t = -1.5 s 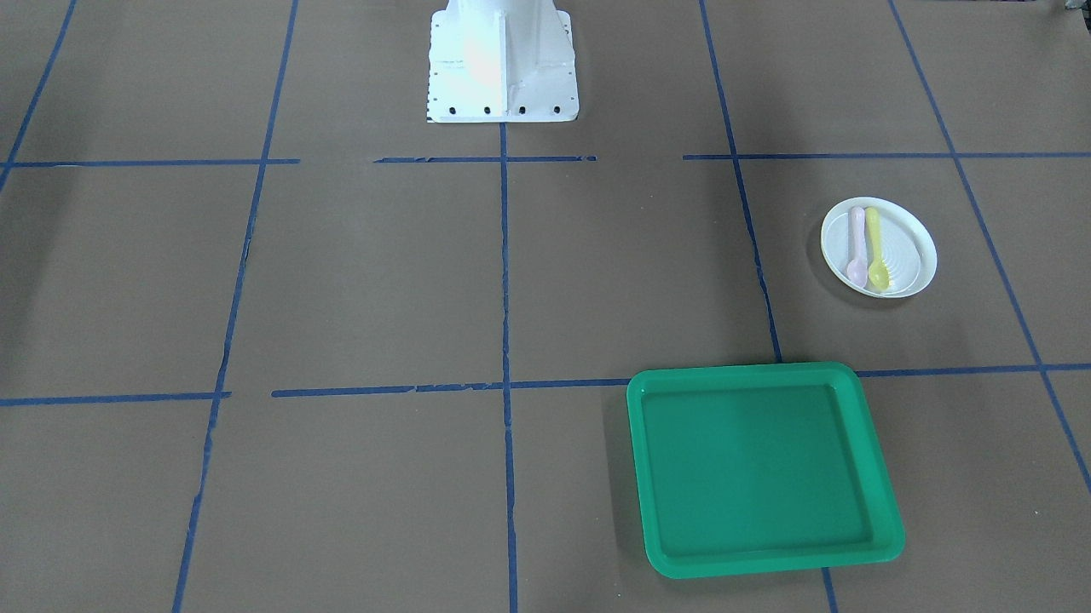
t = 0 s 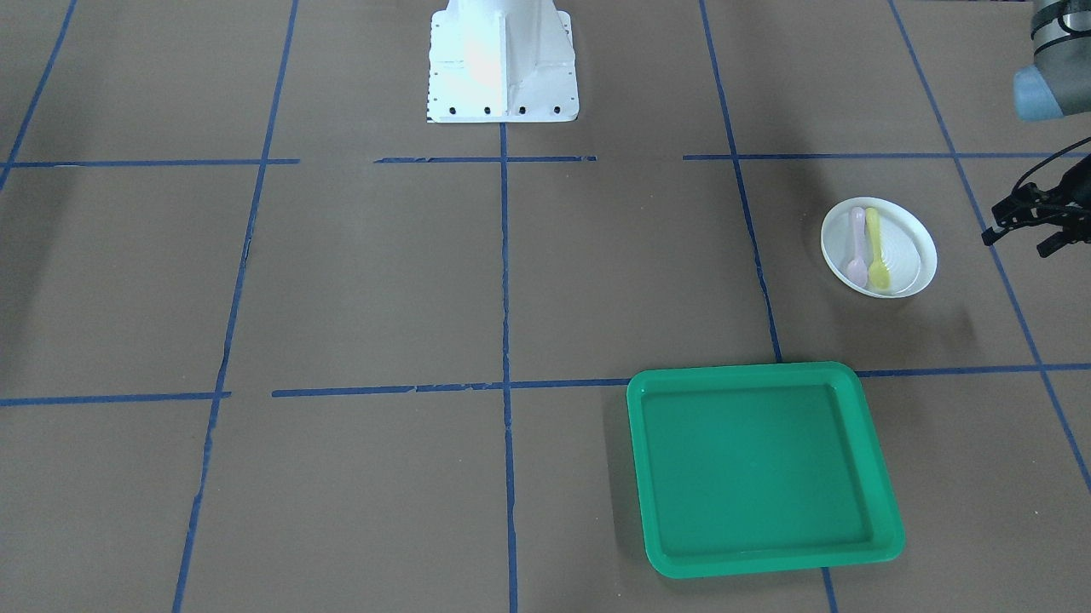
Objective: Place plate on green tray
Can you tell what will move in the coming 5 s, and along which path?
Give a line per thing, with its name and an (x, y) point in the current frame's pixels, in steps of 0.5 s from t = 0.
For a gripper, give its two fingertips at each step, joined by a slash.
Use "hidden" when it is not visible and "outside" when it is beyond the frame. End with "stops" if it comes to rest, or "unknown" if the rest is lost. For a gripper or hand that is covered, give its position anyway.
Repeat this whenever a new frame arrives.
white plate: (878, 247) (878, 247) (878, 247) (878, 247) (859, 265) (840, 283) (819, 324) (790, 426) (772, 464) (761, 464) (755, 465)
pink plastic spoon: (856, 247) (856, 247) (856, 247) (856, 247) (838, 267) (820, 287) (798, 329) (768, 432) (750, 470) (740, 471) (735, 472)
yellow plastic spoon: (876, 250) (876, 250) (876, 250) (876, 250) (860, 270) (844, 289) (824, 330) (795, 430) (777, 467) (765, 468) (759, 468)
robot's left gripper: (1041, 252)/(989, 241) (983, 267)/(934, 260) (958, 270)/(915, 262) (938, 268)/(911, 263) (912, 255)/(910, 255) (904, 250)/(903, 250) (874, 341)/(873, 341) (854, 445)/(852, 445) (829, 454)/(822, 454) (856, 441)/(812, 442) (962, 352)/(905, 351)

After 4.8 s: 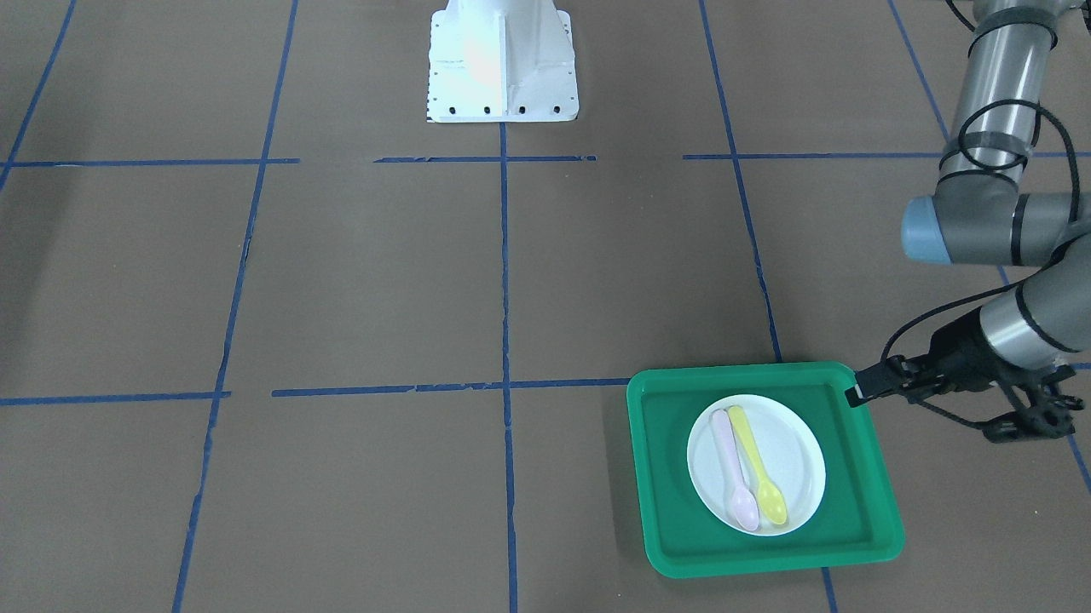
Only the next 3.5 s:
robot's left gripper: (907, 398)/(853, 400) (1058, 290)/(992, 285) outside outside stops

